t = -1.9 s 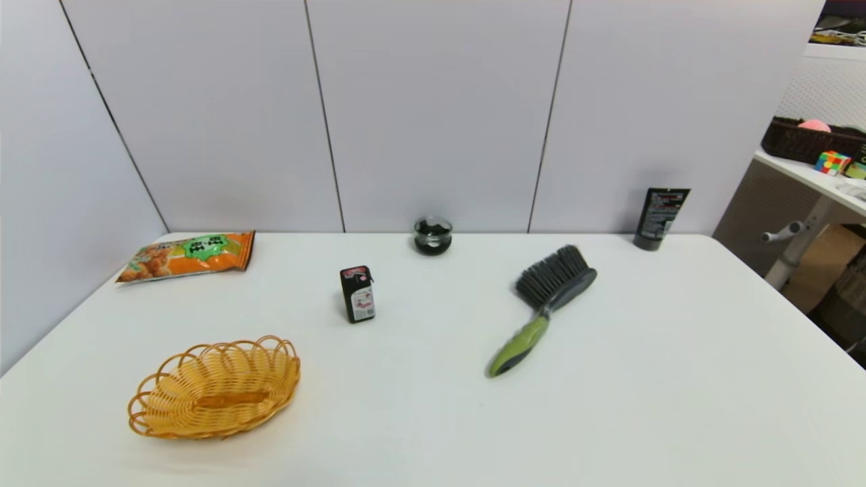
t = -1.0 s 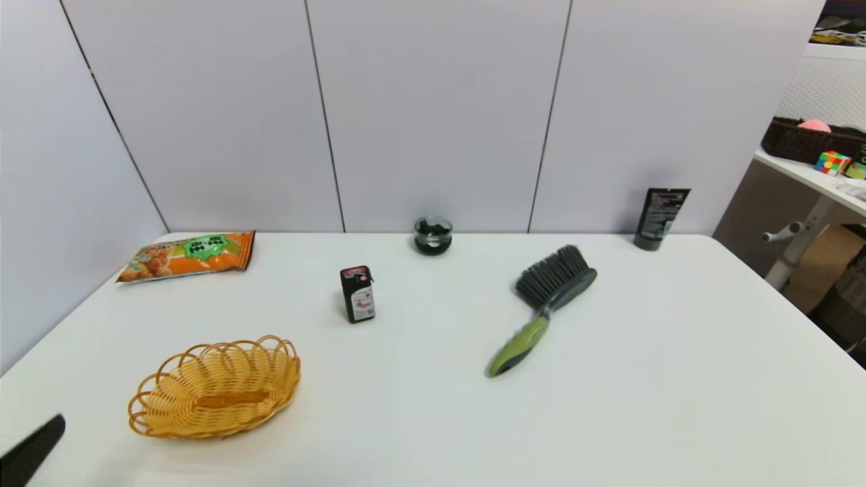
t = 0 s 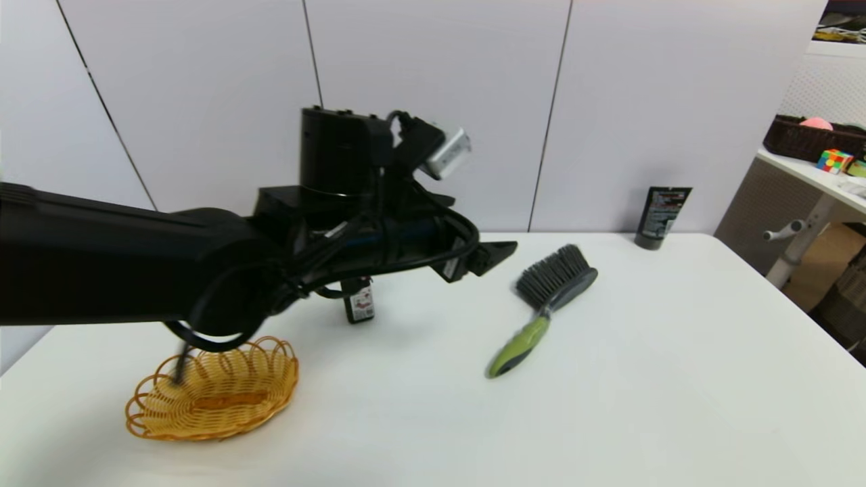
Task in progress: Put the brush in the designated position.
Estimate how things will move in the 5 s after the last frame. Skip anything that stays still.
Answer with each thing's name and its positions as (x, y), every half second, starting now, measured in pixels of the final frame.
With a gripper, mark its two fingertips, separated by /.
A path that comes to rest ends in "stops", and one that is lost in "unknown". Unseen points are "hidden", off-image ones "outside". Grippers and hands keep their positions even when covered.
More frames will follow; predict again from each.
robot's left gripper: (454, 201)/(514, 244) (504, 269)/(565, 310) (507, 283)/(566, 321) (528, 297)/(588, 337) (524, 307)/(581, 346) (532, 317)/(561, 336) (525, 337)/(537, 348) (539, 307)/(543, 310) (526, 306)/(528, 307) (520, 297)/(535, 310) (516, 289)/(556, 325)

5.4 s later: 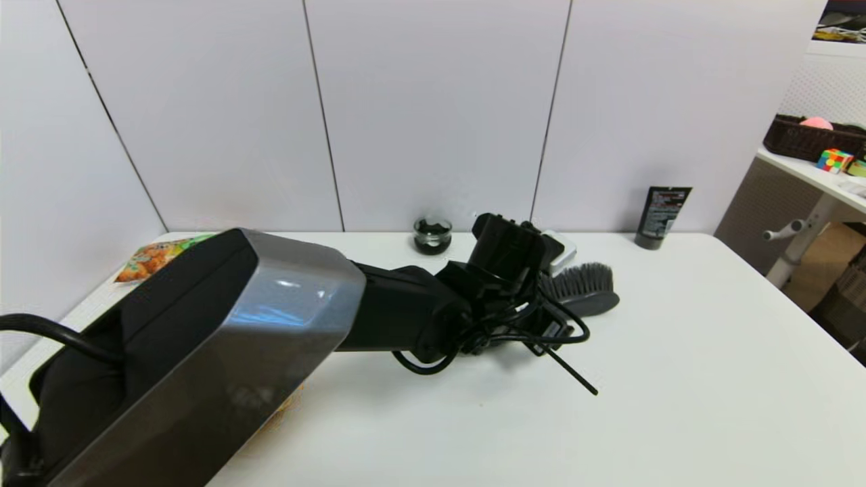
gray brush with green handle: (539, 307) (539, 306) (540, 306) (548, 291) (550, 284) (508, 312) (434, 334) (412, 362) (392, 382) (376, 380) (364, 382)
robot's left gripper: (527, 290)/(573, 330) (530, 304)/(572, 342) (544, 318)/(553, 326) (545, 313)/(554, 321) (553, 289)/(563, 297) (519, 318)/(530, 329) (454, 341)/(466, 350) (431, 384)/(445, 390) (407, 384)/(421, 388) (388, 383)/(402, 387) (372, 382)/(385, 384)

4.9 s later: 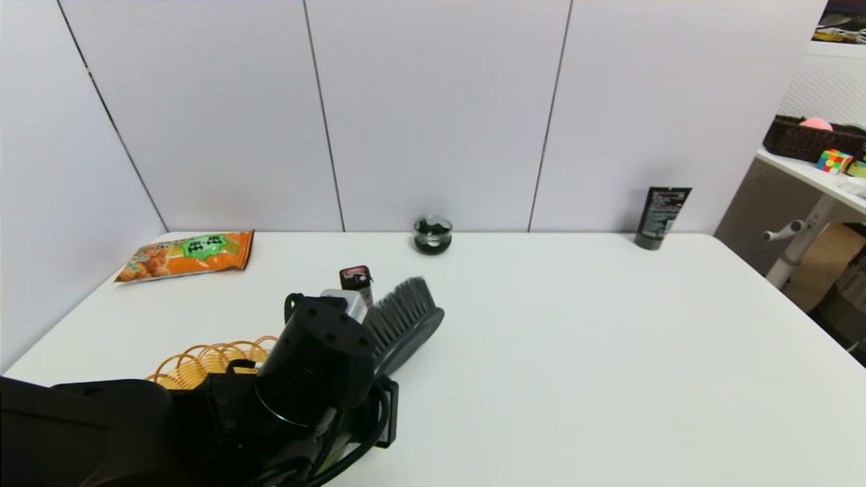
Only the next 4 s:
robot's left gripper: (375, 382)/(389, 385) (367, 384)/(380, 386) (362, 382)/(386, 386) (353, 359)/(405, 373) (303, 293)/(357, 330) (74, 260)/(158, 292) outside/(76, 482) outside outside

